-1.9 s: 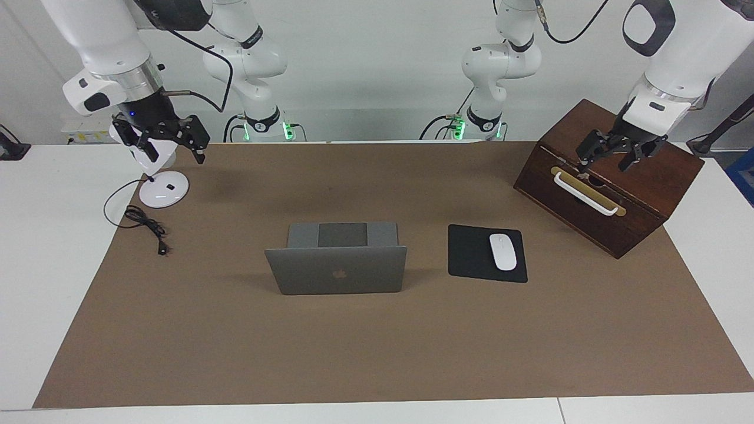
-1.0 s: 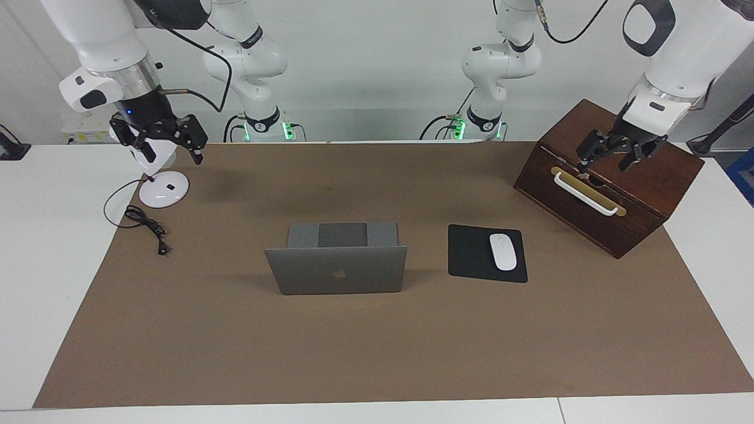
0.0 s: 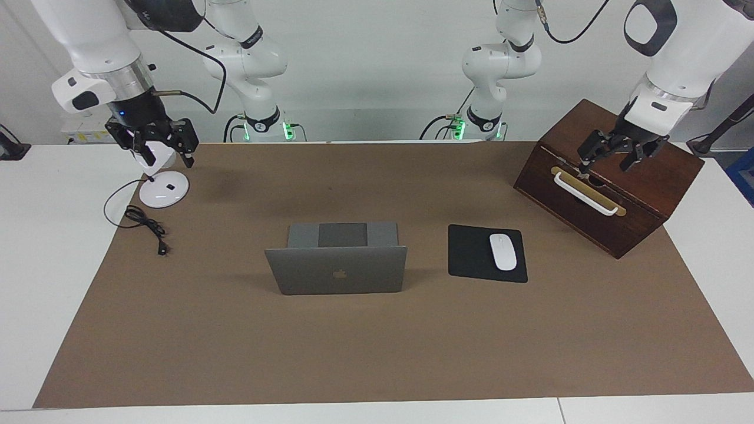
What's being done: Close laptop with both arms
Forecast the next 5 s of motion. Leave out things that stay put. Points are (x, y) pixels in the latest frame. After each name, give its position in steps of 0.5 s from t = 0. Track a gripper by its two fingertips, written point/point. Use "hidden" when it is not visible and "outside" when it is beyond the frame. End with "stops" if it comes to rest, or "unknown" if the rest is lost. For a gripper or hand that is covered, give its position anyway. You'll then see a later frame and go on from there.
robot's left gripper: (585, 170)/(622, 167) (587, 170)/(624, 167) (589, 172)/(618, 169) (600, 173)/(600, 173) (575, 184)/(575, 184) (529, 196)/(530, 196) (483, 201)/(484, 201) (440, 204)/(440, 204) (412, 212)/(412, 213) (401, 216)/(401, 216) (396, 222)/(397, 222)
robot's right gripper: (154, 163)/(190, 165) (162, 167)/(171, 168) (160, 167)/(161, 167) (135, 195)/(136, 195) (119, 246)/(120, 246) (120, 320)/(121, 320) (187, 334)/(187, 334) (264, 324)/(265, 324) (310, 312)/(311, 311) (346, 301)/(346, 301) (344, 302)/(344, 301)

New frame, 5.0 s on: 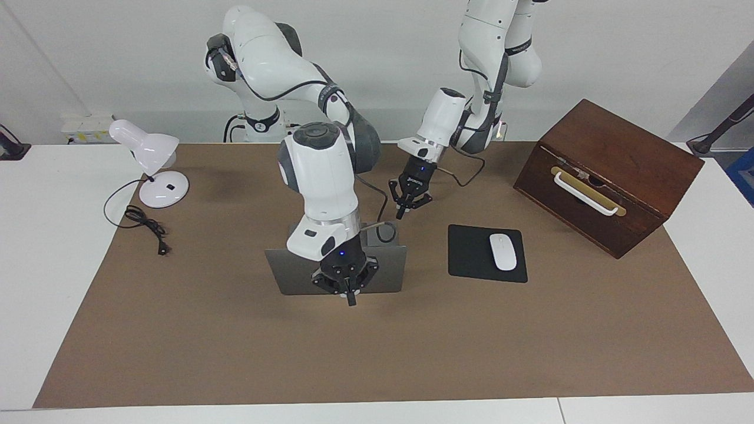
robot's left gripper: (397, 221)/(397, 221) (394, 228)/(395, 228) (393, 235)/(393, 235) stops
robot's right gripper: (345, 303)/(345, 303) (330, 295)/(330, 295) (326, 293)/(326, 292) (326, 292)/(326, 292) (326, 292)/(326, 292) (313, 290)/(313, 290) (312, 276)/(312, 276) (310, 264)/(310, 264) (312, 250)/(313, 250) (317, 237)/(317, 237) (326, 237)/(326, 237)

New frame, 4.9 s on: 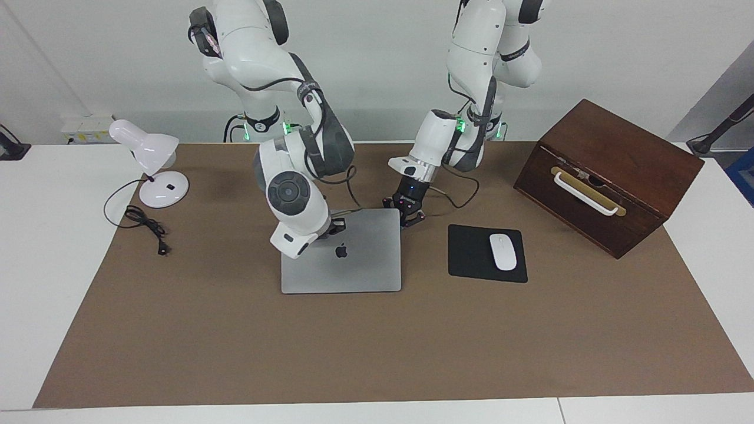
robot's left gripper: (393, 236)/(393, 236) (393, 236)/(393, 236) (393, 236)/(393, 236) (393, 236)/(393, 236) (393, 236)/(393, 236) (393, 234)/(394, 234) (395, 223)/(395, 223) (407, 202)/(407, 203) (424, 201)/(424, 201) (449, 190)/(458, 192) (477, 175)/(510, 179)
robot's right gripper: (323, 236)/(324, 236) (329, 240)/(329, 240) (329, 240)/(329, 240) (326, 241)/(326, 241) (294, 241)/(295, 241) (258, 252)/(271, 249) (229, 256)/(269, 247) (171, 244)/(218, 240) (117, 202)/(165, 201) (119, 180)/(169, 178) (137, 161)/(183, 159)

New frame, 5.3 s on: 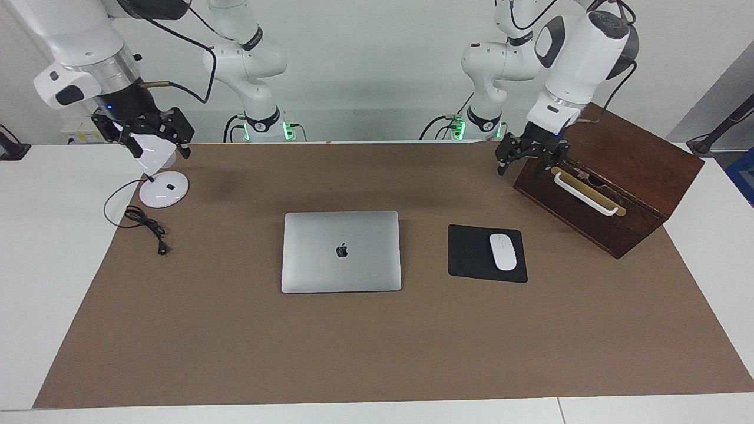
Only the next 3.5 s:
robot's left gripper: (502, 173)/(535, 175) (549, 172)/(580, 171) (566, 163)/(600, 161) (564, 170)/(598, 167) (564, 168)/(598, 165) (570, 168)/(606, 165) stops

